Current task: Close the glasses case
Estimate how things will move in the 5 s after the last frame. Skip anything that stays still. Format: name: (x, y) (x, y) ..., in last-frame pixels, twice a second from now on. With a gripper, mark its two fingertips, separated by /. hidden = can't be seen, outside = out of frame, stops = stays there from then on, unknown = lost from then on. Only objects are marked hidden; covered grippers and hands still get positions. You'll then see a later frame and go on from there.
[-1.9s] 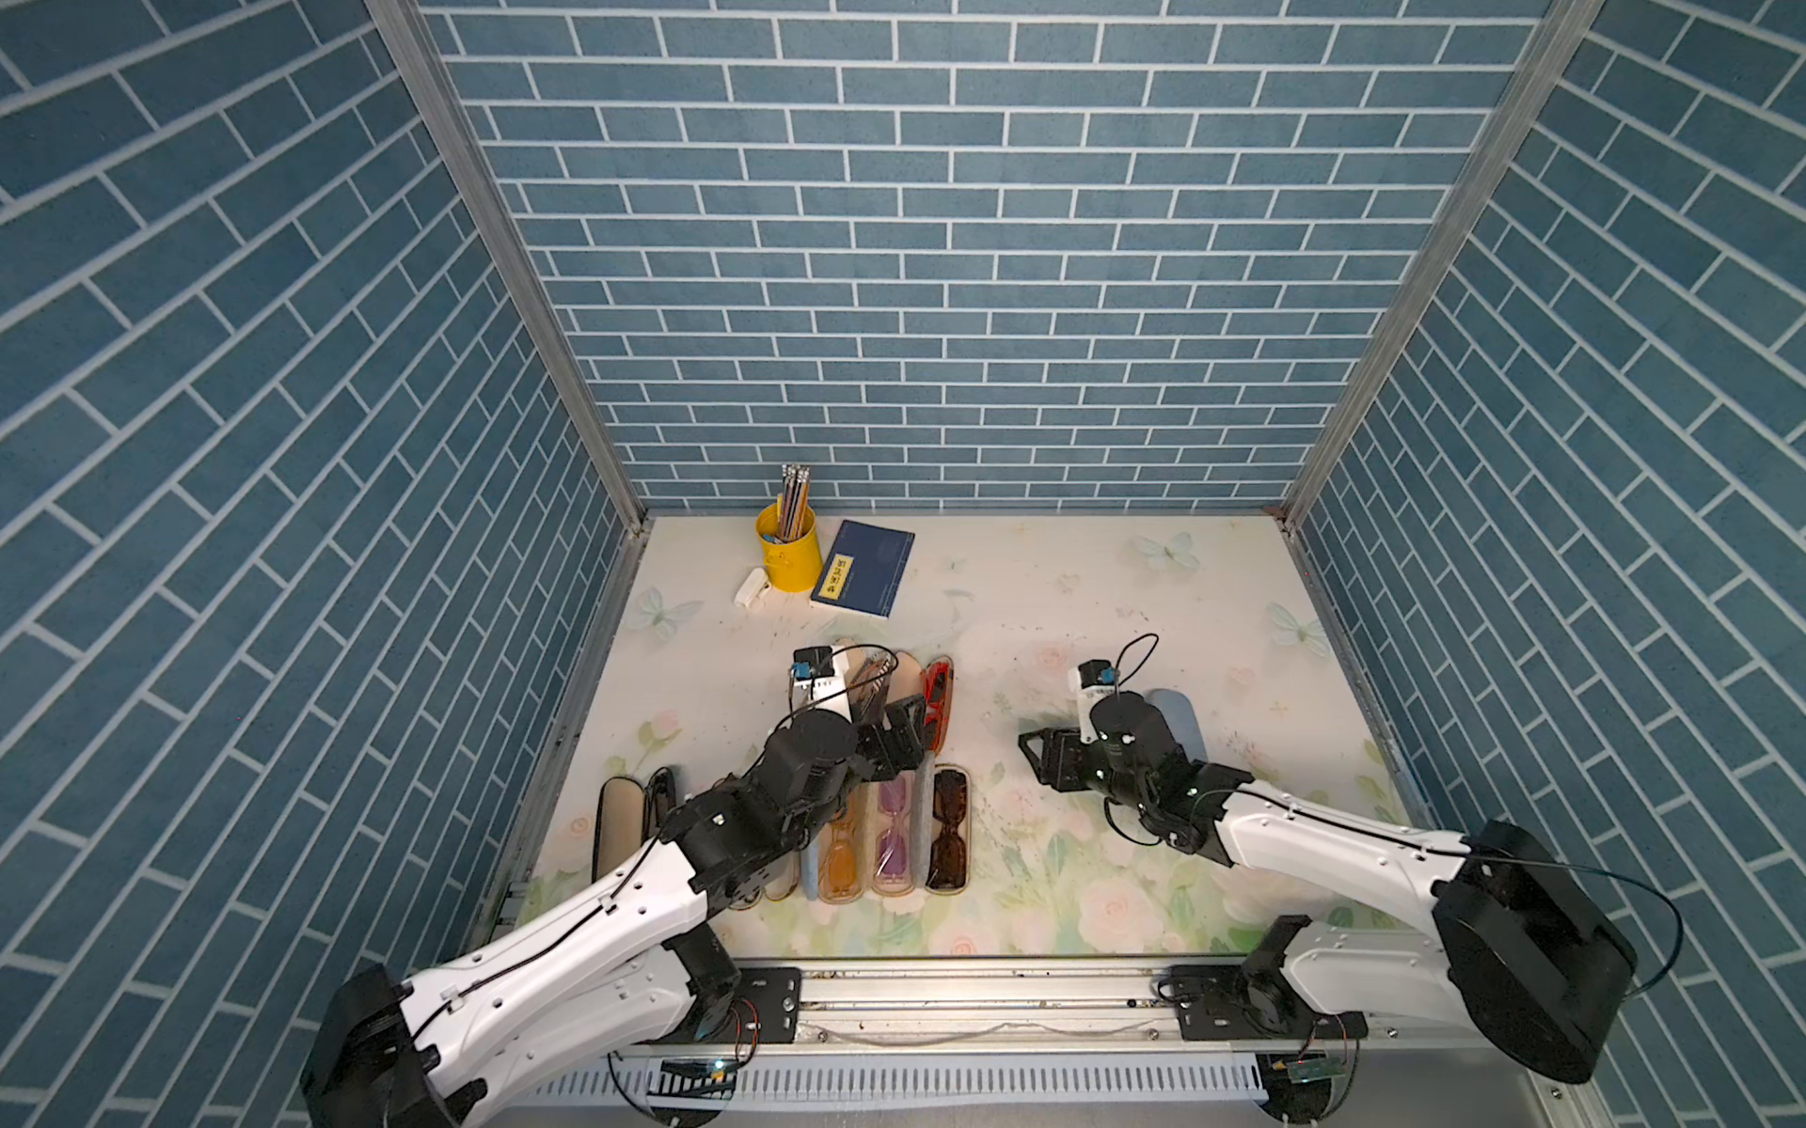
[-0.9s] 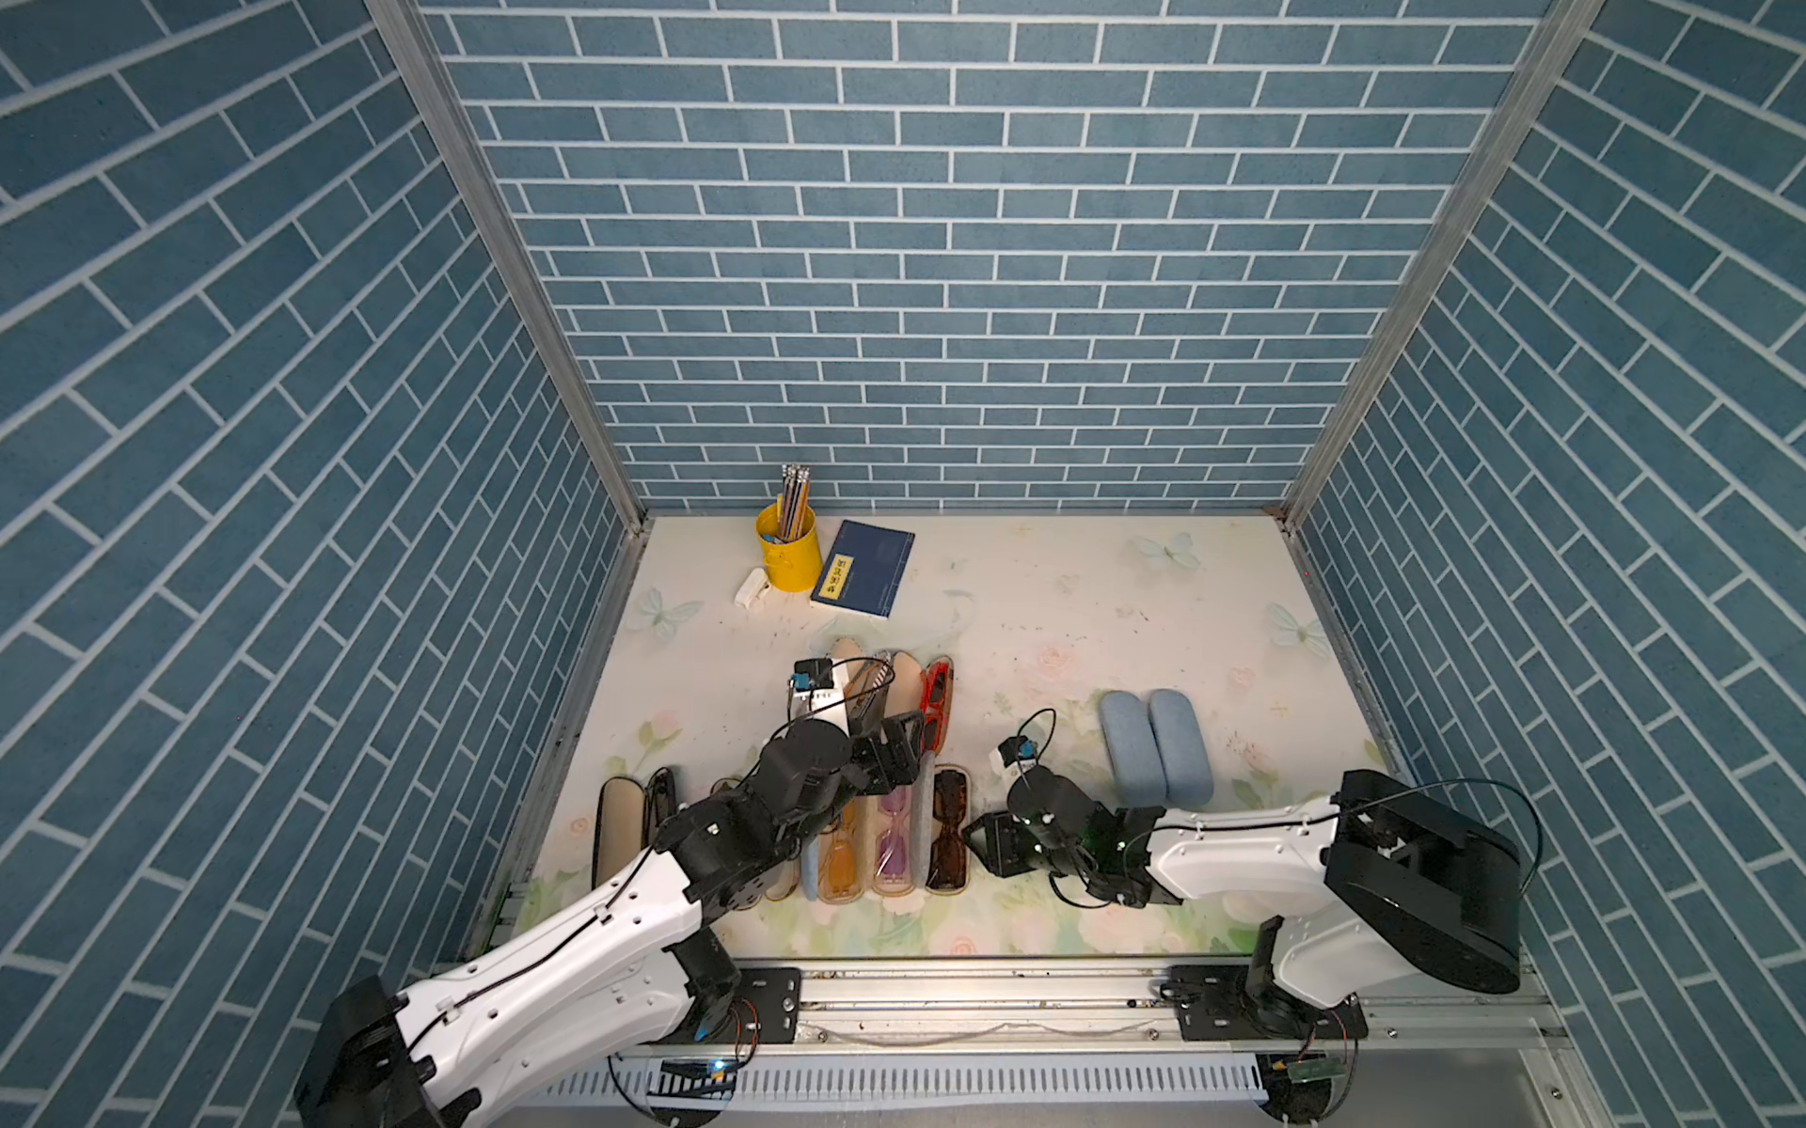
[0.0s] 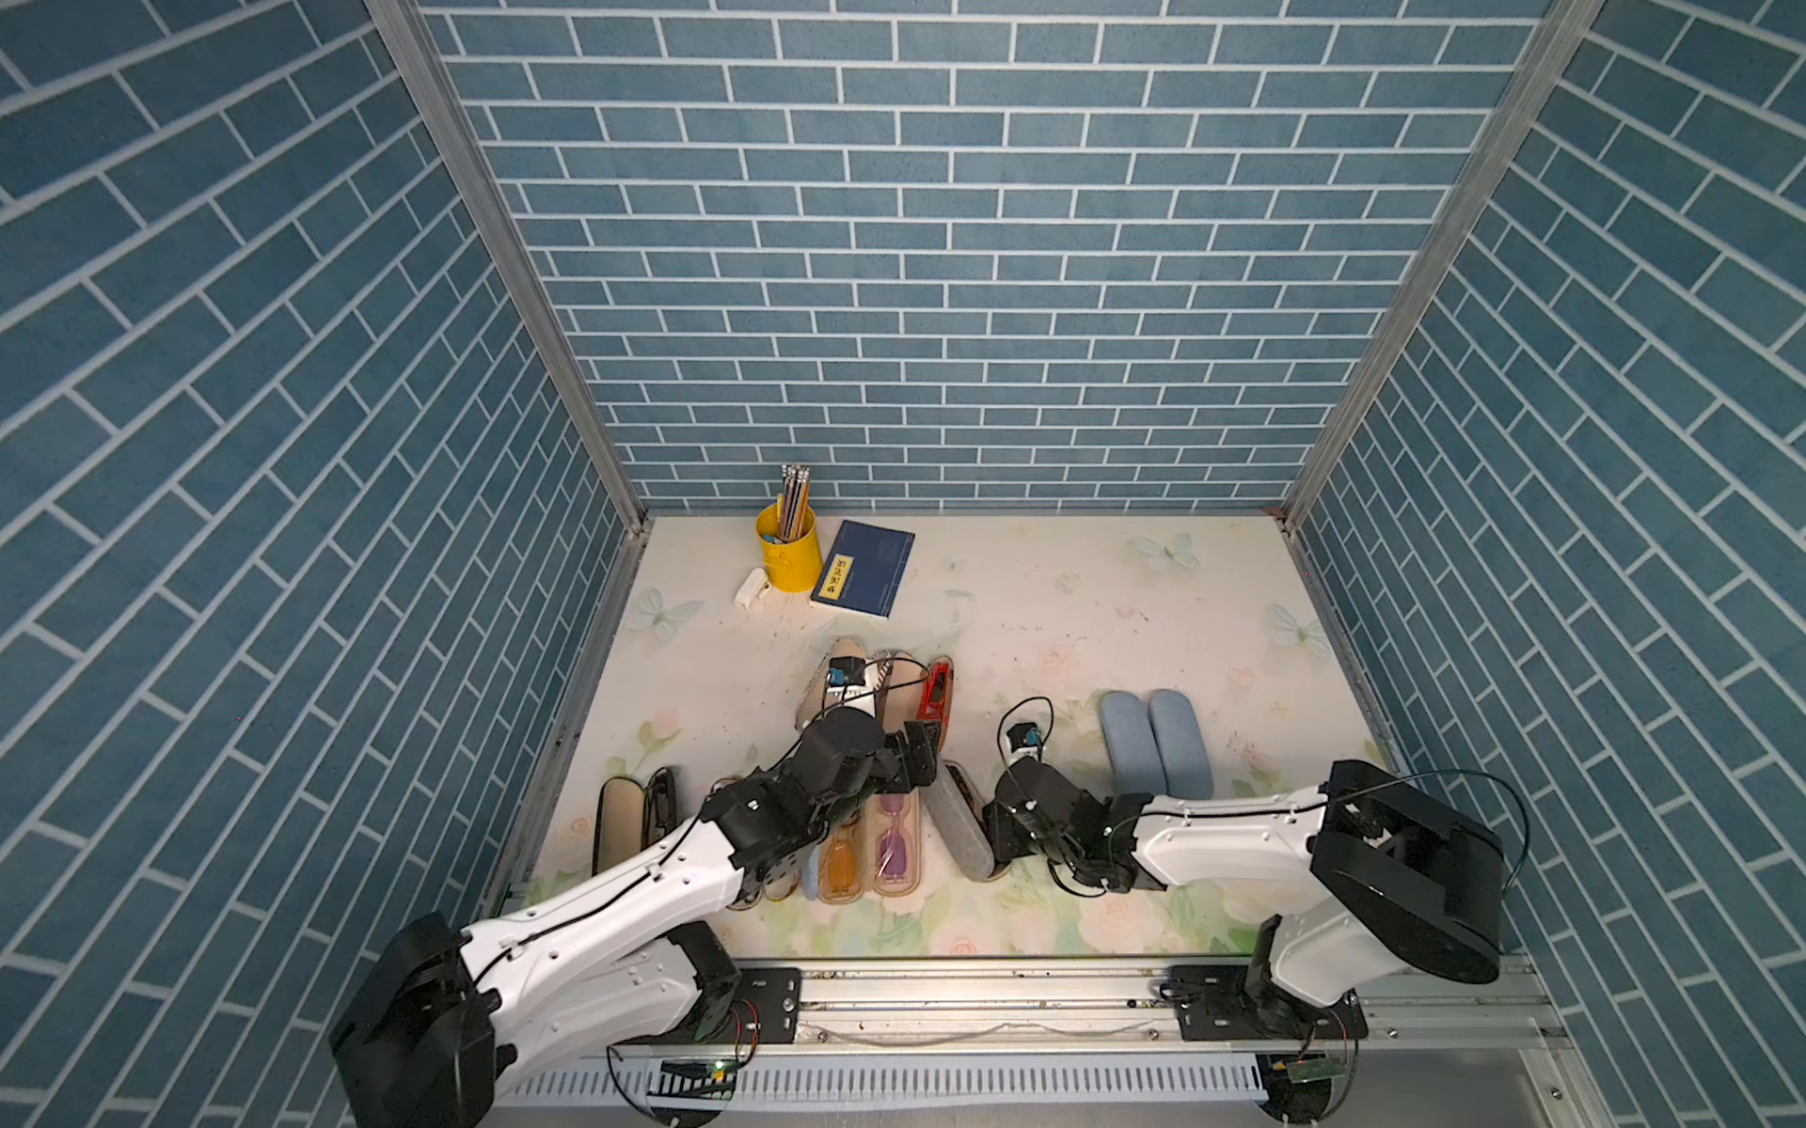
grey glasses case with brown sunglasses: (962, 821) (1016, 787) (1037, 771) (1054, 756) (1062, 751) (1064, 752) (1064, 753) (1064, 753) (1068, 753) stops
robot's left gripper: (880, 728)/(938, 725) (914, 719)/(968, 718) (936, 727)/(988, 728) (947, 730)/(998, 731) (966, 746)/(1014, 748) (996, 749)/(1043, 749) (1018, 750)/(1051, 748) (1036, 746)/(1058, 744) (1042, 744)/(1057, 743) (1053, 737)/(1065, 736) (1058, 734)/(1068, 734)
robot's right gripper: (988, 813)/(1000, 811) (1046, 791)/(1056, 791) (1072, 774)/(1081, 775) (1082, 763)/(1091, 765) (1092, 754)/(1101, 756) (1093, 740)/(1107, 742) (1103, 728)/(1119, 731) (1092, 741)/(1106, 743) stops

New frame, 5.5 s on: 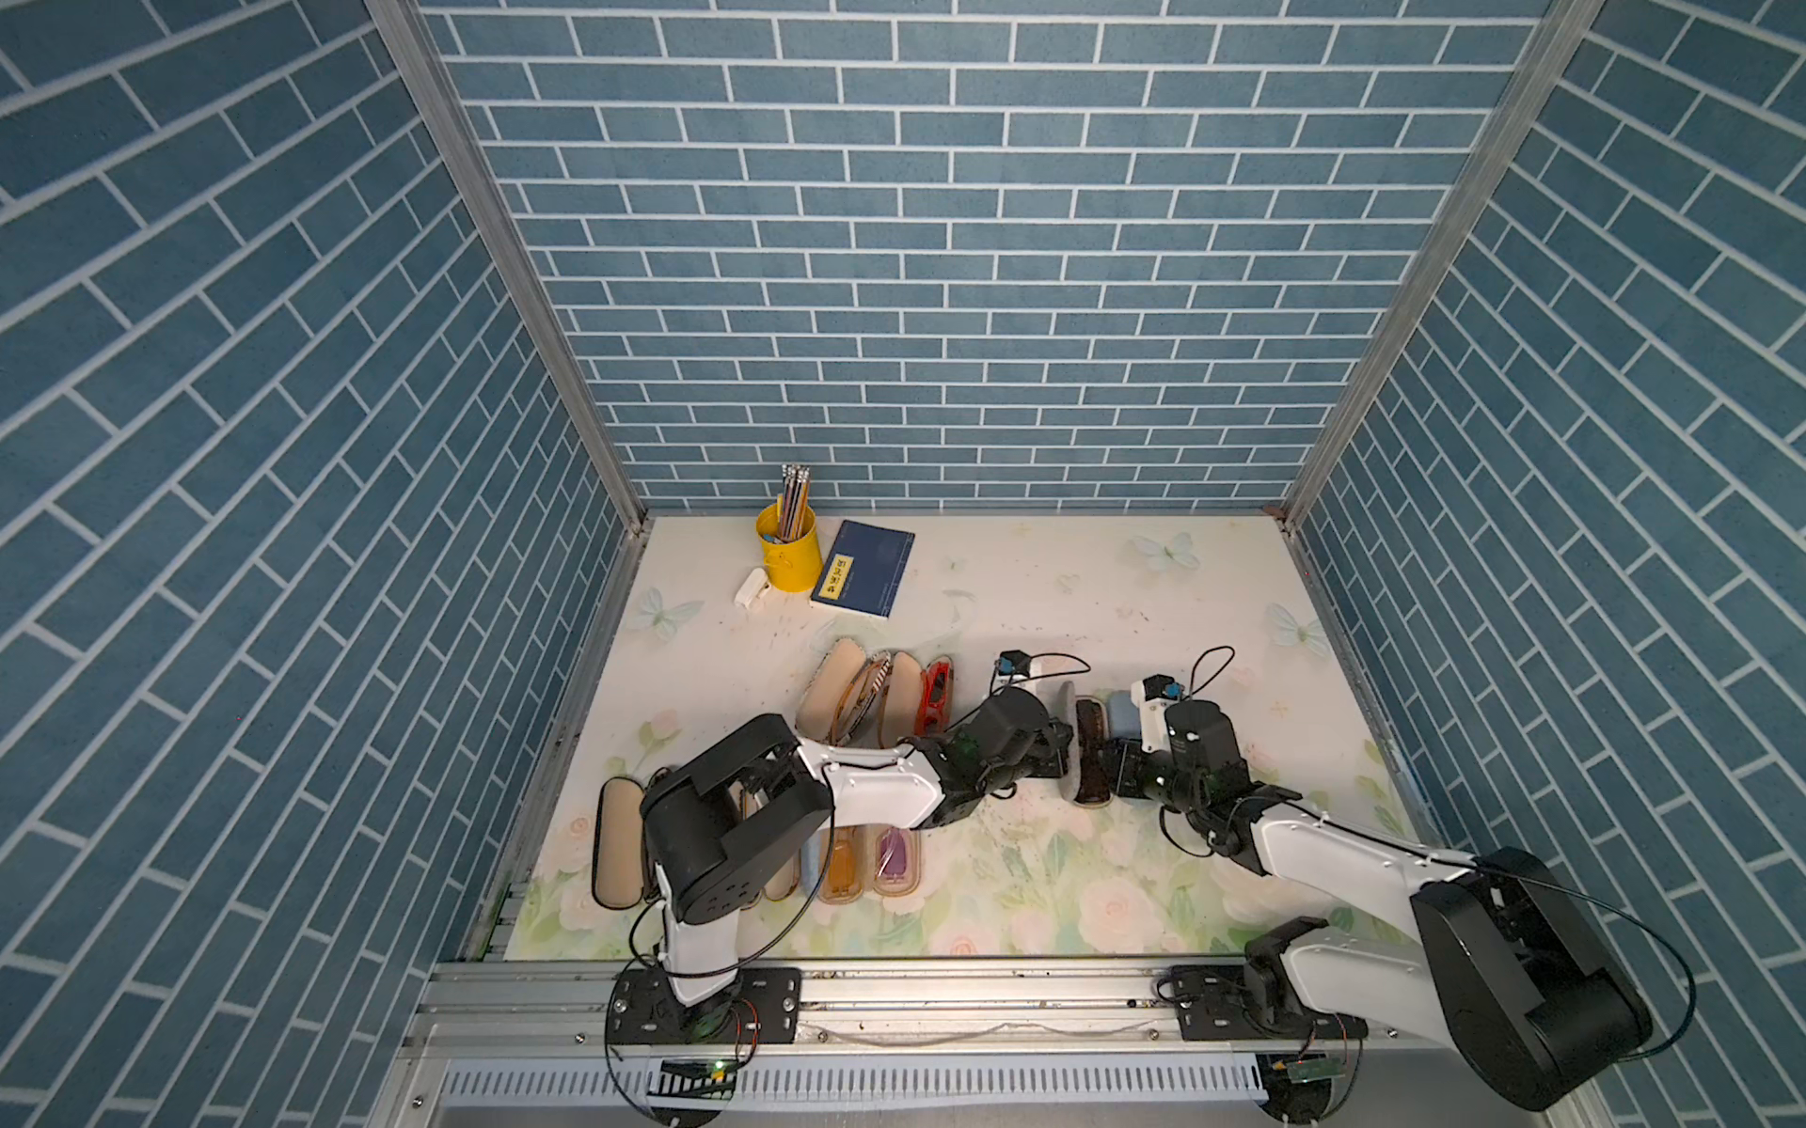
robot's left gripper: (1063, 732)/(1071, 732) (1066, 731)/(1075, 731) (1069, 731)/(1077, 731) (1076, 730)/(1084, 730) (1080, 730)/(1088, 730) (1081, 730)/(1089, 730) (1085, 730)/(1093, 730) (1090, 729)/(1098, 730) (1096, 728)/(1103, 729) (1098, 729)/(1106, 730) (1104, 743)/(1111, 743)

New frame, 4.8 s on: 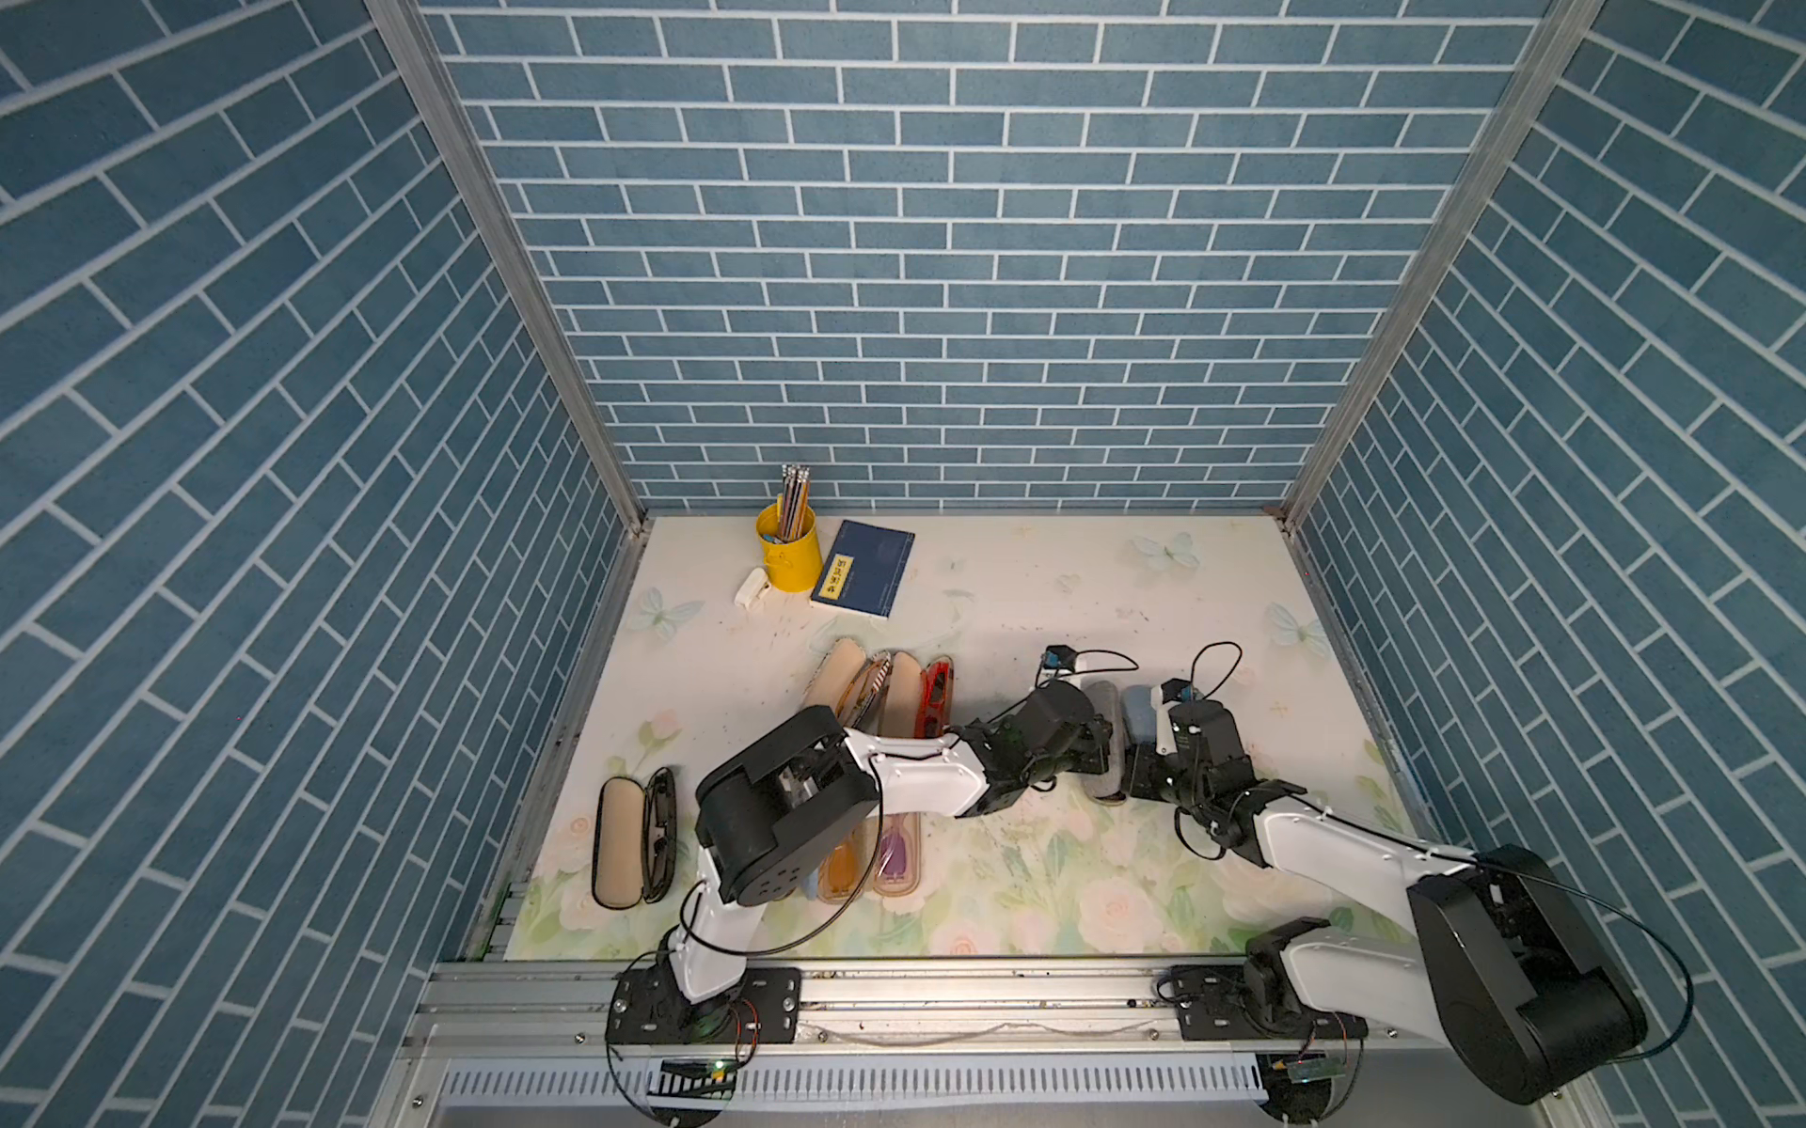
robot's left gripper: (1103, 729)/(1110, 730) (1108, 743)/(1115, 744) (1093, 764)/(1103, 765) (1094, 744)/(1108, 746) (1111, 726)/(1125, 728) (1126, 734)/(1140, 735) (1116, 737)/(1134, 740) (1051, 722)/(1074, 724) (979, 710)/(1004, 710) (851, 703)/(894, 691) (816, 720)/(870, 704)
robot's right gripper: (1125, 757)/(1126, 757) (1142, 735)/(1143, 735) (1156, 706)/(1159, 707) (1140, 717)/(1150, 719) (1131, 732)/(1141, 734) (1153, 715)/(1168, 720) (1152, 703)/(1176, 711) (1127, 727)/(1147, 732) (1125, 710)/(1146, 715) (998, 724)/(1022, 723) (930, 700)/(954, 698)

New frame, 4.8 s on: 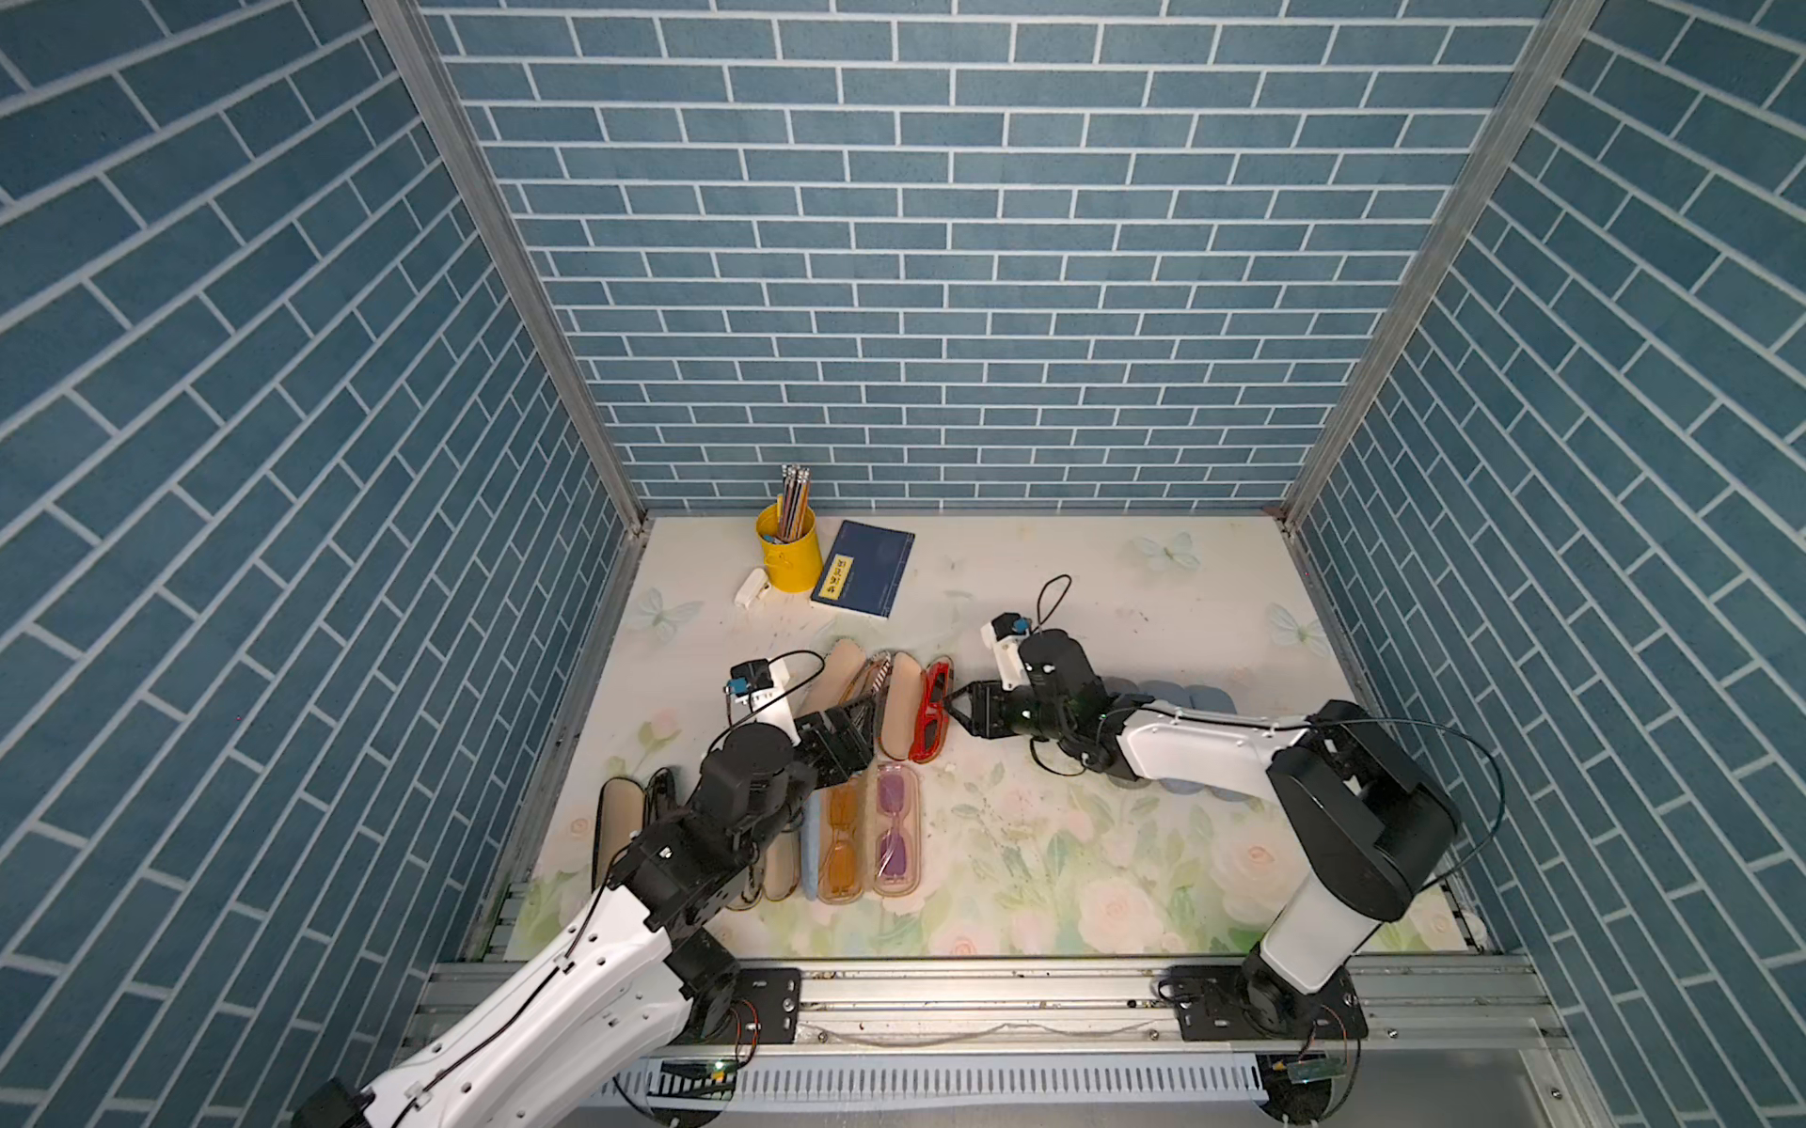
plaid glasses case with red glasses: (917, 708) (917, 708) (930, 710) (937, 713) (958, 721) (999, 738) (1015, 744) stops
robot's left gripper: (821, 715)/(872, 699) (813, 717)/(866, 702) (815, 718)/(865, 704) (816, 719)/(866, 705) (844, 725)/(890, 716) (929, 725)/(968, 722) (981, 733)/(1010, 732) (992, 736)/(1016, 735) (992, 742)/(1014, 741) (1000, 737)/(1018, 736) (1010, 733)/(1026, 732)
robot's right gripper: (945, 703)/(969, 700) (940, 705)/(960, 704) (949, 715)/(961, 714) (956, 718)/(964, 718) (980, 726)/(986, 726) (1021, 746)/(1028, 746) (1038, 750)/(1045, 750) stops

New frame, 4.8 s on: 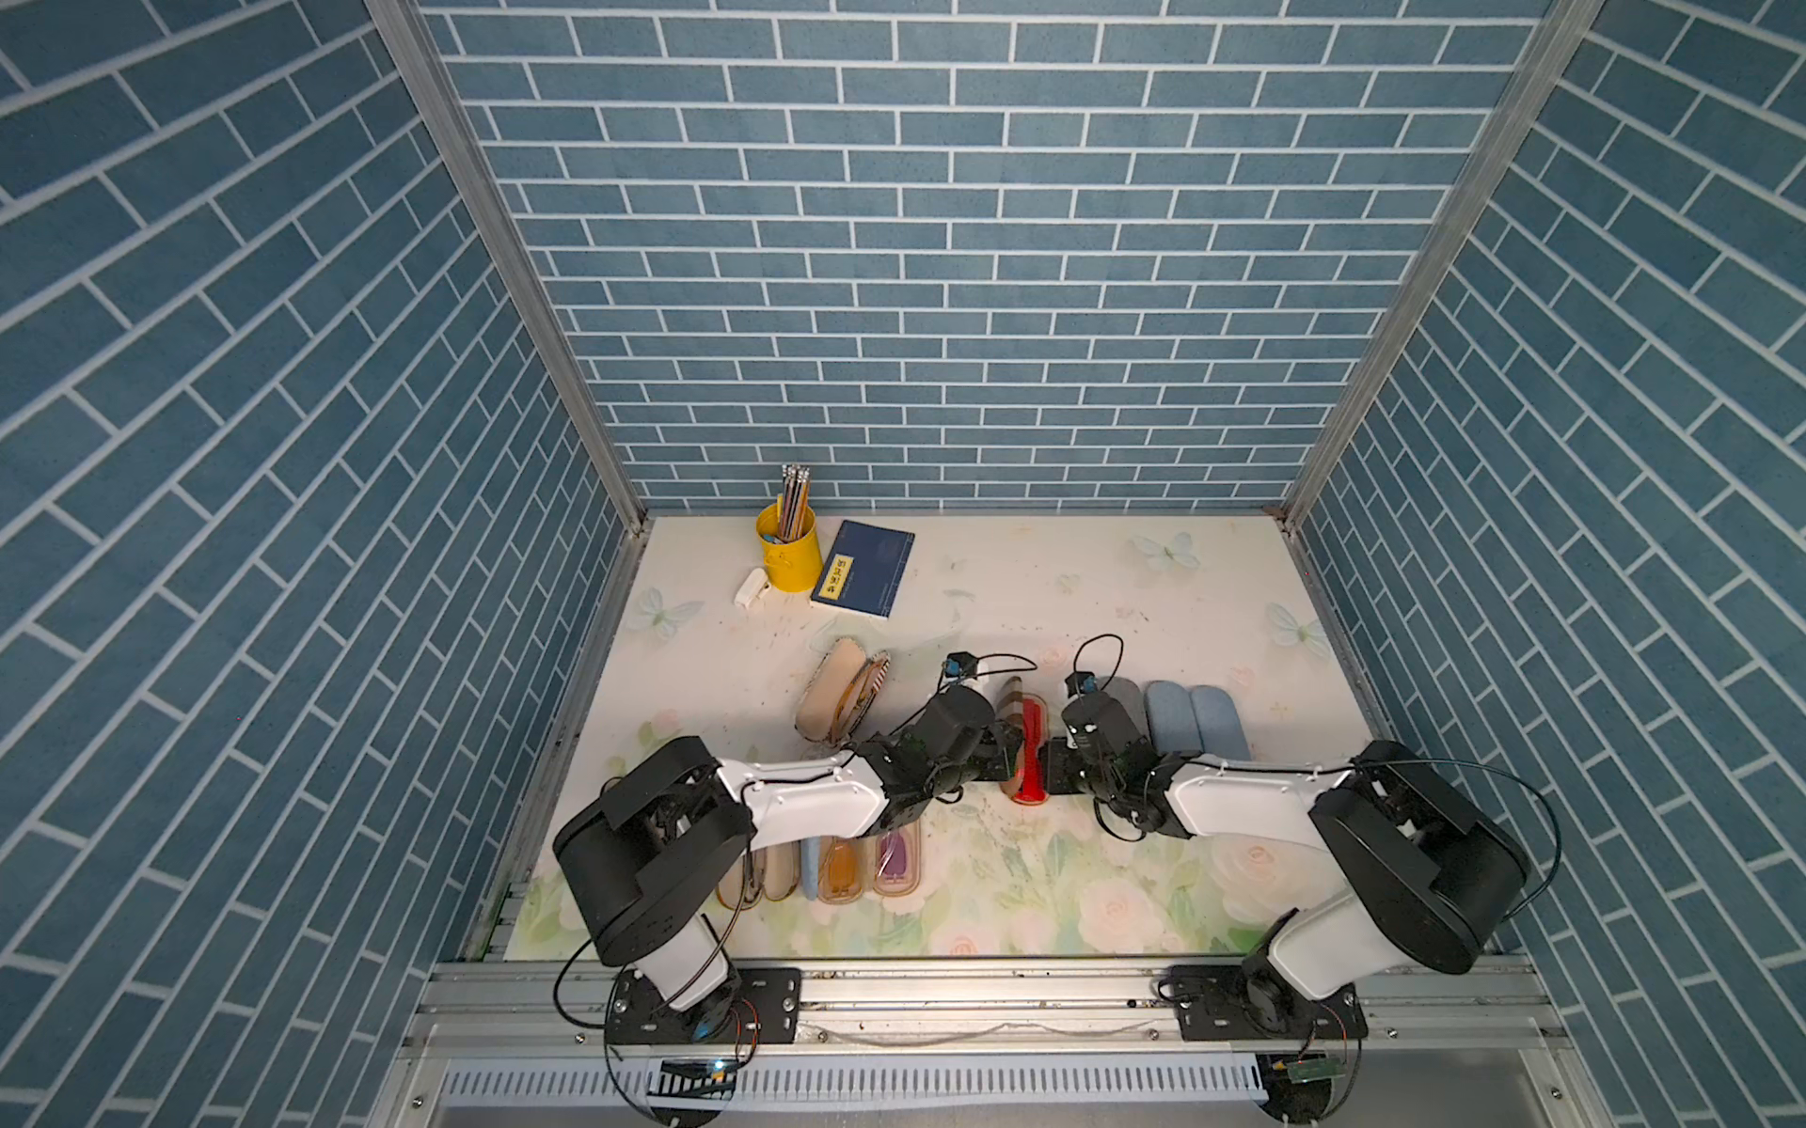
plaid glasses case with red glasses: (1021, 744) (1030, 742) (1030, 742) (1032, 741) (1034, 740) (1037, 739) (1041, 737) (1046, 736) (1049, 735) (1055, 733) (1068, 731)
robot's left gripper: (1005, 735)/(1021, 734) (1014, 732)/(1029, 732) (1017, 732)/(1031, 732) (1022, 731)/(1036, 731) (1025, 731)/(1039, 731) (1031, 730)/(1045, 730) (1041, 728)/(1054, 729) stops
robot's right gripper: (1042, 754)/(1049, 754) (1047, 754)/(1054, 754) (1048, 754)/(1055, 754) (1050, 753)/(1057, 753) (1051, 752)/(1057, 752) (1055, 752)/(1062, 753) (1057, 752)/(1063, 753) (1057, 753)/(1064, 753) (1059, 754)/(1065, 754) (1061, 743)/(1069, 743) (1066, 734)/(1086, 735)

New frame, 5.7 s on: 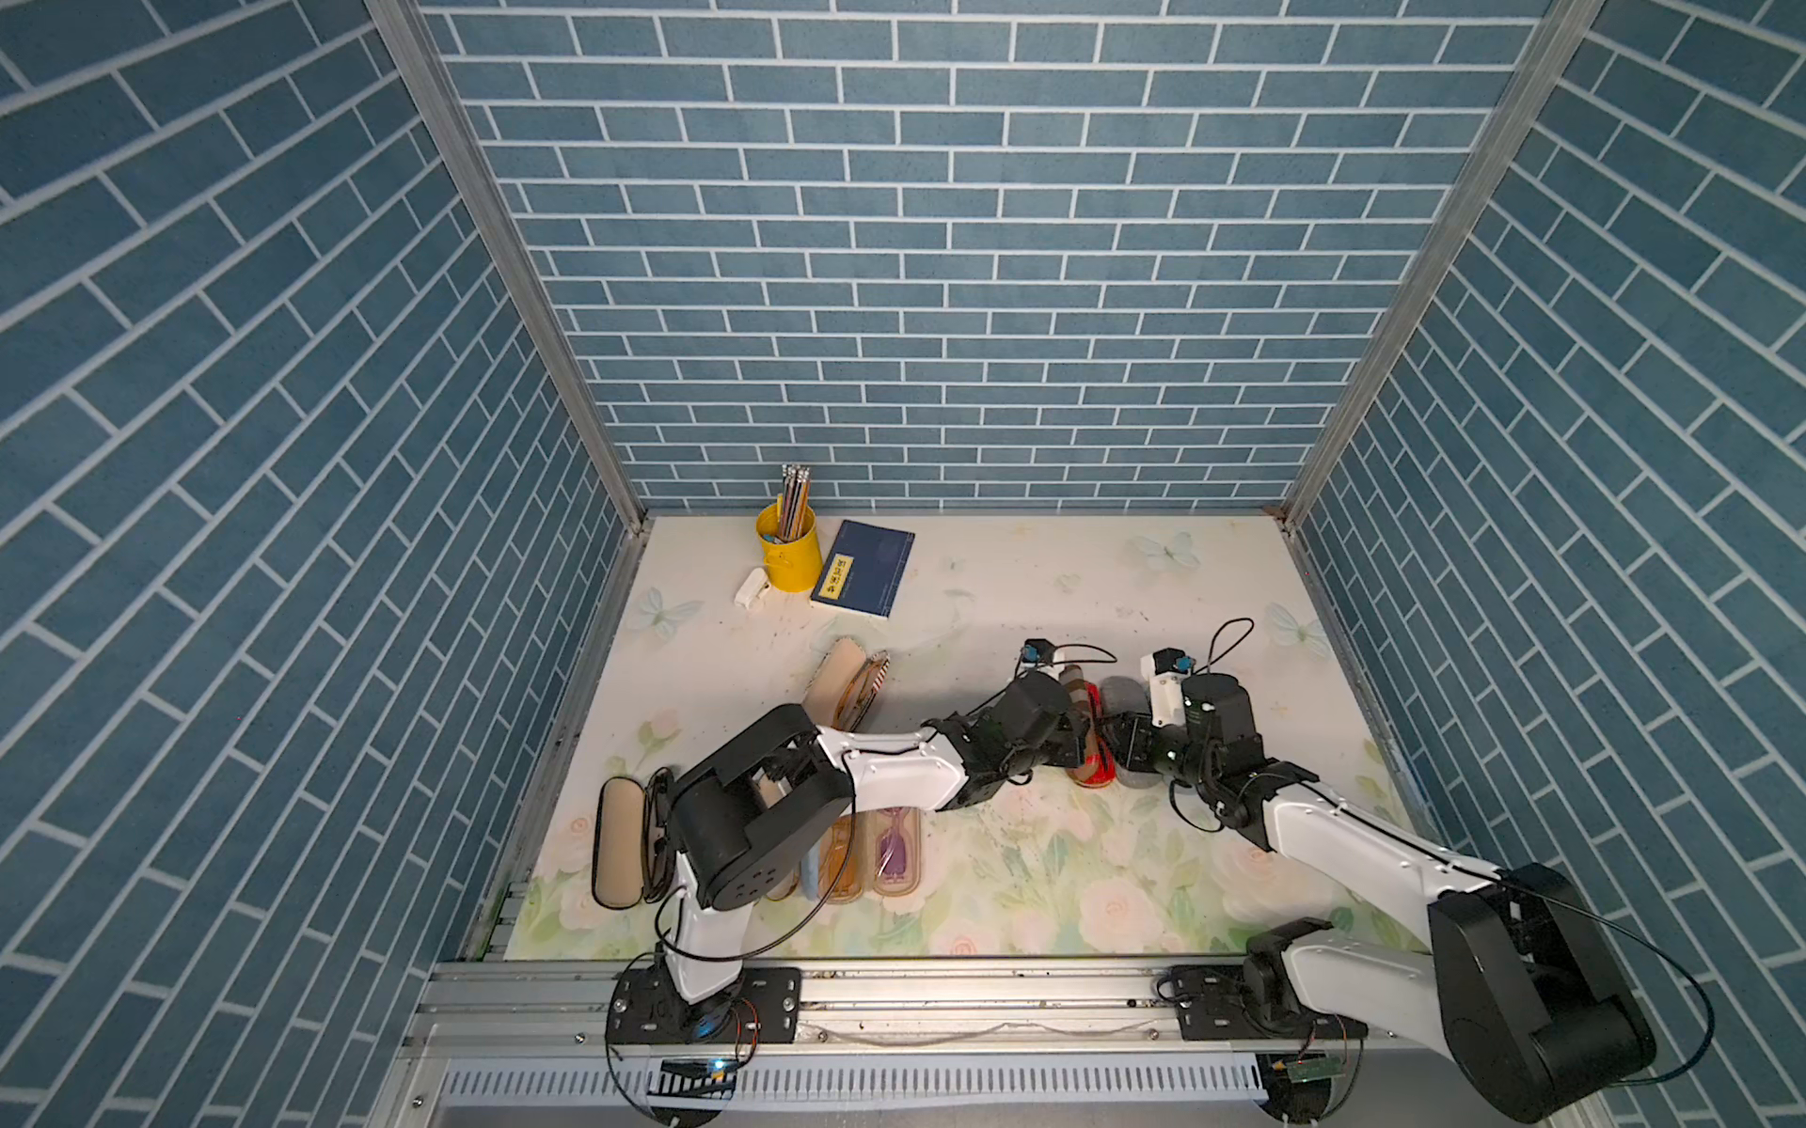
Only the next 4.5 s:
robot's left gripper: (1074, 723)/(1088, 725) (1074, 725)/(1089, 726) (1073, 725)/(1088, 727) (1073, 726)/(1088, 727) (1071, 726)/(1086, 728) (1071, 726)/(1087, 728) (1078, 725)/(1094, 726) (1106, 735)/(1125, 738) (1085, 756)/(1117, 763) (969, 713)/(1012, 711)
robot's right gripper: (1096, 725)/(1111, 727) (1111, 741)/(1112, 741) (1099, 744)/(1100, 744) (1095, 735)/(1096, 735) (1103, 743)/(1105, 743) (1094, 747)/(1096, 747) (1125, 723)/(1126, 723) (1144, 724)/(1145, 724) (1148, 731)/(1149, 731) (1086, 732)/(1106, 731)

